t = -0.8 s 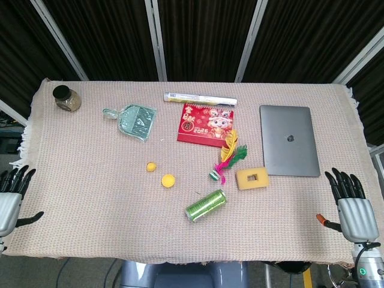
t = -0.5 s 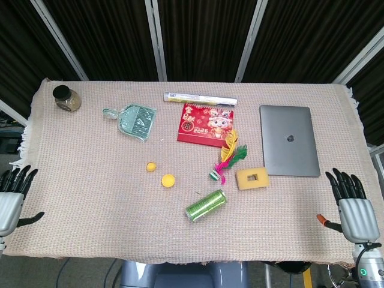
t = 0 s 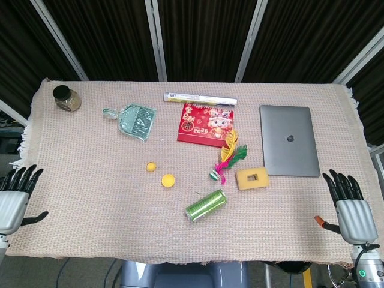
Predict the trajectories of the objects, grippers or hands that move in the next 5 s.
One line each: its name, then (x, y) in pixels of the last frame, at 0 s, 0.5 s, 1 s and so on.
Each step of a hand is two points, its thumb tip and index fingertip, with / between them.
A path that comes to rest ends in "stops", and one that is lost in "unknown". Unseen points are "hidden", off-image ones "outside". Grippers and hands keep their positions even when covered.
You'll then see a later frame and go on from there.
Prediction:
small yellow ball: (151, 167) (151, 167) (151, 167) (151, 167) (151, 167) (151, 166) (159, 171) (166, 176) (168, 180) stops
left robot hand: (48, 212)/(43, 169) (73, 193)/(72, 164) (107, 179)/(108, 159) (148, 174)/(151, 156) (149, 176)/(152, 159) (150, 171)/(152, 160) (158, 176)/(160, 165) (165, 181)/(167, 170) (167, 186)/(172, 170) (160, 187)/(167, 159) (150, 184)/(155, 149)
right robot hand: (316, 217)/(323, 173) (316, 218)/(324, 174) (317, 219)/(327, 175) (319, 218)/(330, 174) (319, 217)/(332, 173) (320, 216)/(333, 172) stops

